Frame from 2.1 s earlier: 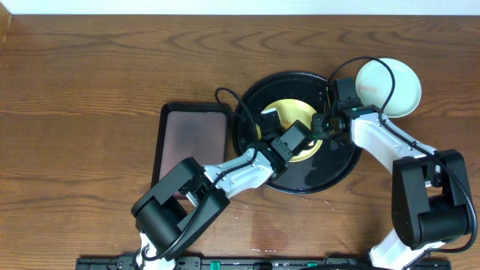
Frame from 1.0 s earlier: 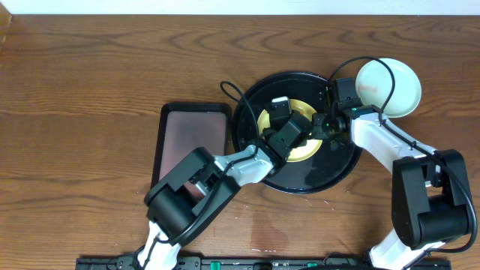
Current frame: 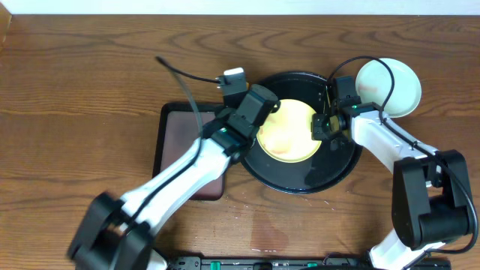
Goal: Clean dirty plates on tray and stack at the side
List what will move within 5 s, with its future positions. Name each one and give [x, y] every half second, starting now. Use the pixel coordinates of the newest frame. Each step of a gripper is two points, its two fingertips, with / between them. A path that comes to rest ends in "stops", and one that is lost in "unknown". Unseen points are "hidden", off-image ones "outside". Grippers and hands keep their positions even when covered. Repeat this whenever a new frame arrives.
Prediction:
yellow plate: [289, 130] [304, 101] [311, 63] [319, 63] [339, 71] [398, 77] [402, 83] [392, 86] [388, 87] stops
robot's left gripper: [234, 97]/[236, 96] [187, 130]/[189, 129] [161, 143]/[163, 142] [162, 143]/[163, 142] [162, 143]/[163, 142] [162, 143]/[163, 142] [163, 141]/[164, 140] [164, 139]/[165, 138] [180, 135]/[182, 134] [184, 144]/[195, 140] [160, 142]/[184, 134]
robot's right gripper: [321, 131]/[321, 131] [340, 89]/[340, 89] [337, 48]/[337, 48] [335, 43]/[335, 43] [371, 57]/[371, 57] [442, 89]/[442, 89] [438, 92]/[441, 94] [411, 82]/[417, 88] [374, 77]/[384, 79] [331, 92]/[341, 89] [343, 146]/[355, 140]

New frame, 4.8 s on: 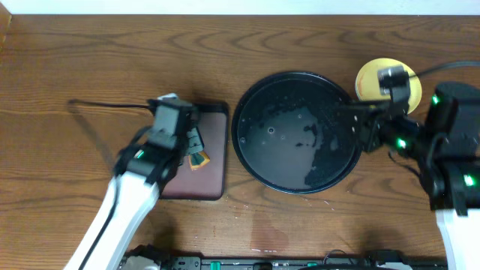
robot's left gripper: [173, 136]/[193, 129] [149, 164]/[177, 156] [147, 165]/[179, 156] [146, 166]/[180, 156] [146, 166]/[180, 156] [146, 166]/[180, 156] [146, 166]/[180, 156] [146, 166]/[180, 156] [146, 168]/[180, 158] [153, 154]/[188, 152] [144, 148]/[178, 148]
robot's right gripper: [335, 112]/[347, 108] [360, 187]/[394, 176] [360, 194]/[408, 180] [359, 198]/[406, 186] [354, 182]/[402, 167] [334, 163]/[375, 147] [339, 159]/[380, 149] [345, 157]/[388, 150] stops

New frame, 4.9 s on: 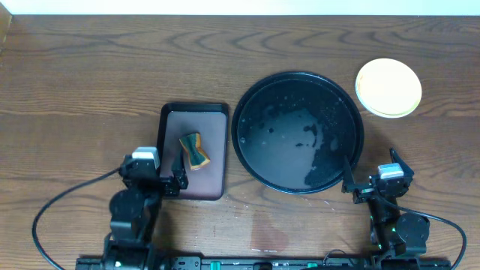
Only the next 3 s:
robot's left gripper: [146, 150]/[180, 149] [136, 150]/[171, 150] [133, 154]/[168, 153] stops

